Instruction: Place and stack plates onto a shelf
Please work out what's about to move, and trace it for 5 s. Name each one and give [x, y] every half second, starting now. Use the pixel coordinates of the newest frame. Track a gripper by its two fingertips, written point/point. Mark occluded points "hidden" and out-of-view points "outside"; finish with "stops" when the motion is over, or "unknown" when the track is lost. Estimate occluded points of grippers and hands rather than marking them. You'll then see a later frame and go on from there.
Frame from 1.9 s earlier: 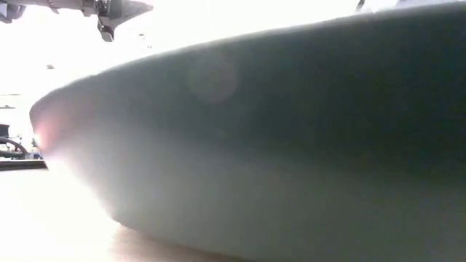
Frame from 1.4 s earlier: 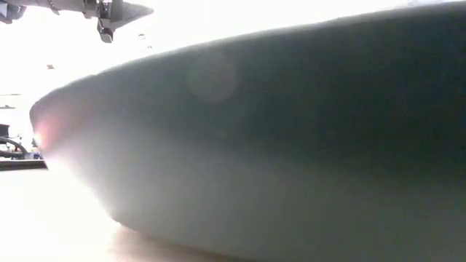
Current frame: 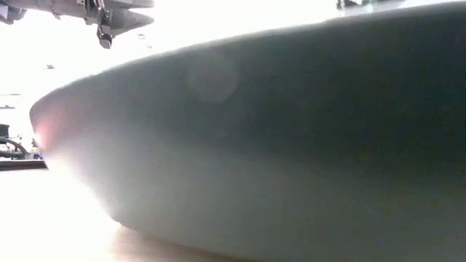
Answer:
robot's left gripper: [156, 18]/[156, 4] [156, 22]/[156, 9] [156, 23]/[156, 9] [156, 23]/[156, 9] [156, 22]/[156, 8] [156, 23]/[156, 8] [123, 83]/[126, 81] [104, 131]/[106, 134] [102, 151]/[105, 155] [102, 158]/[105, 163] [95, 152]/[95, 152]
robot's right gripper: [328, 63]/[328, 63] [278, 66]/[278, 66] [279, 101]/[279, 101] [273, 100]/[273, 99] [263, 93]/[263, 92] [266, 46]/[266, 46] outside/[268, 1] [270, 13]/[268, 21] stops

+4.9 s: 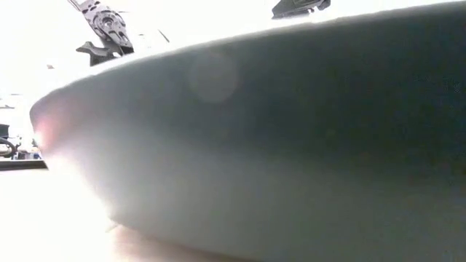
robot's left gripper: [100, 158]/[100, 158] [89, 116]/[90, 116] [150, 41]/[150, 41] [232, 14]/[232, 14] [269, 59]/[269, 59] [267, 67]/[267, 69] [265, 65]/[266, 71] [259, 53]/[261, 63] outside outside outside
robot's right gripper: [271, 15]/[269, 23] [272, 14]/[270, 22] outside outside outside outside outside outside outside outside [279, 50]/[272, 65]

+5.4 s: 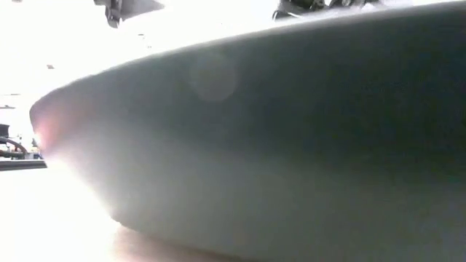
green plate: [291, 135] [321, 144] [351, 153] [349, 138] [311, 54] [280, 31] [273, 67] [276, 86] stops
robot's left gripper: [166, 4]/outside [164, 15]/outside [164, 15]/outside [164, 16]/outside [164, 16]/outside [164, 16]/outside [165, 16]/outside [164, 16]/outside [164, 21]/outside [162, 20]/outside [113, 99]/[88, 77]
robot's right gripper: [276, 112]/[269, 125] [285, 163]/[275, 172] [281, 163]/[277, 166] [278, 156]/[278, 156] [273, 44]/[273, 44] [292, 22]/[292, 22] [292, 70]/[292, 70] [292, 94]/[292, 95] [298, 50]/[302, 56] outside/[318, 8] [320, 26]/[321, 33]

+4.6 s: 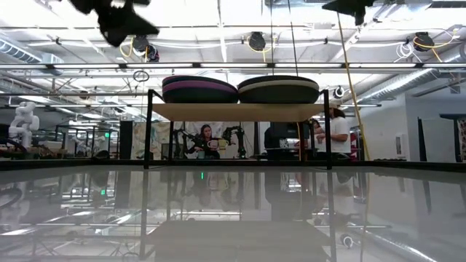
pink plate: hidden hidden hidden hidden [0, 154] [64, 107] [143, 48] [216, 6] [259, 27] [276, 53] [277, 78]
robot's left gripper: [158, 29]/[149, 1] [91, 118]/[62, 98] [31, 147]/outside [6, 161]/outside outside [73, 114]/[73, 114] [189, 44]/[189, 44] [209, 10]/[210, 10] [232, 36]/[232, 36] [251, 63]/[251, 63] [246, 78]/[247, 77]
robot's right gripper: [320, 1]/[321, 9] [319, 34]/[320, 42] [316, 60]/[317, 67] [316, 59]/[317, 66] [316, 59]/[317, 67] [320, 51]/[321, 59] [334, 55]/[334, 63] [344, 59]/[342, 67] [345, 57]/[343, 65] stops

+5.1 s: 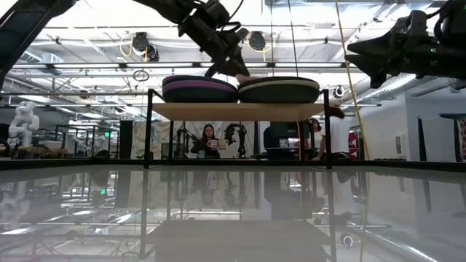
robot's left gripper: [246, 79]/[248, 76] [245, 67]/[251, 60] outside outside outside outside outside outside [123, 25]/[118, 13] [120, 59]/[115, 48] [119, 65]/[114, 56]
robot's right gripper: [346, 56]/[343, 64] [346, 57]/[342, 65] [330, 54]/[326, 61] [303, 81]/[301, 85] [294, 93]/[296, 95] [295, 89]/[296, 92] [314, 48]/[314, 53] [344, 32]/[342, 39] [353, 52]/[348, 60] [354, 84]/[350, 90] [353, 89]/[349, 95]

